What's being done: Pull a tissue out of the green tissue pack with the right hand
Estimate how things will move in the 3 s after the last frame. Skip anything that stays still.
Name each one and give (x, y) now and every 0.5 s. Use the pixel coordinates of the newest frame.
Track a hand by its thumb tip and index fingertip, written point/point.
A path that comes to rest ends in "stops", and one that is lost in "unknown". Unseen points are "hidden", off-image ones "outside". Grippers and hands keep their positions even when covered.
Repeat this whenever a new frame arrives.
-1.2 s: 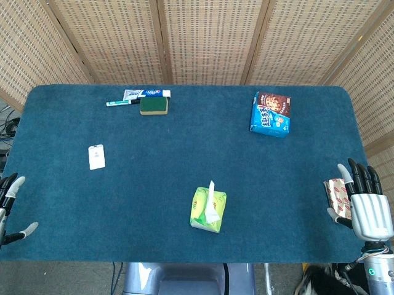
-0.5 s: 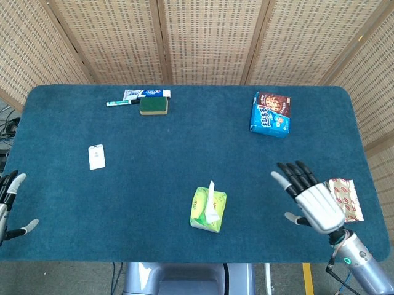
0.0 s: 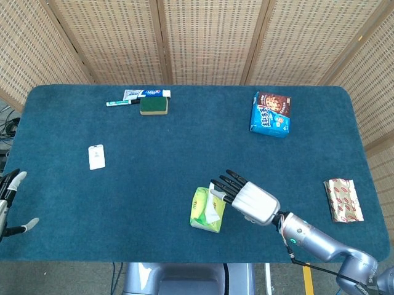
white tissue: (212, 205) (213, 206) (213, 204) (206, 175) (204, 152) (206, 157) (206, 160)
right robot hand: (234, 214)/(211, 191) (212, 208)/(200, 198) (206, 198)/(200, 194) (203, 159)/(197, 153) (208, 140)/(204, 134) (213, 157)/(204, 142) (260, 177)/(256, 143)

